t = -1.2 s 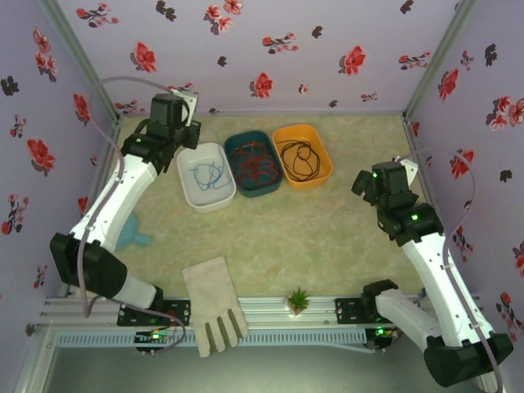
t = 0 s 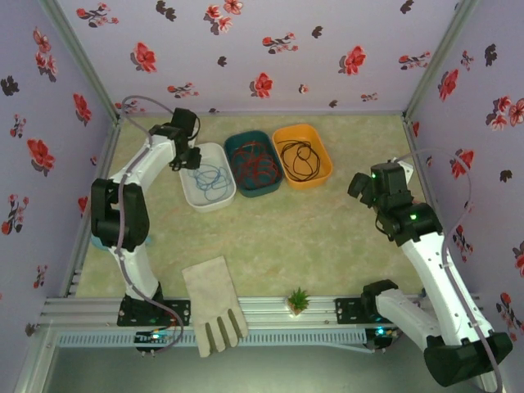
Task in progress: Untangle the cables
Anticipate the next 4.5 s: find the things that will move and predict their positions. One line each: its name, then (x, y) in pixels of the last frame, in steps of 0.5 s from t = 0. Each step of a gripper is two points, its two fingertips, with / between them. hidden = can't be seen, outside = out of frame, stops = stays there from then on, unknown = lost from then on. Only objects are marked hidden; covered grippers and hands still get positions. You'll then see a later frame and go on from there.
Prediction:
robot's left gripper: (184, 163)/(191, 164) (179, 157)/(198, 159) (146, 167)/(178, 164) (125, 193)/(155, 182) (135, 190)/(165, 185) (144, 189)/(172, 187) (147, 181)/(174, 181) stops
robot's right gripper: (361, 182)/(393, 196) (359, 183)/(391, 197) (367, 189)/(399, 202) (361, 193)/(392, 201) (363, 187)/(392, 195) (361, 183)/(390, 191) (362, 182)/(392, 191) (358, 185)/(387, 192) (360, 178)/(387, 186) (352, 177)/(378, 182)

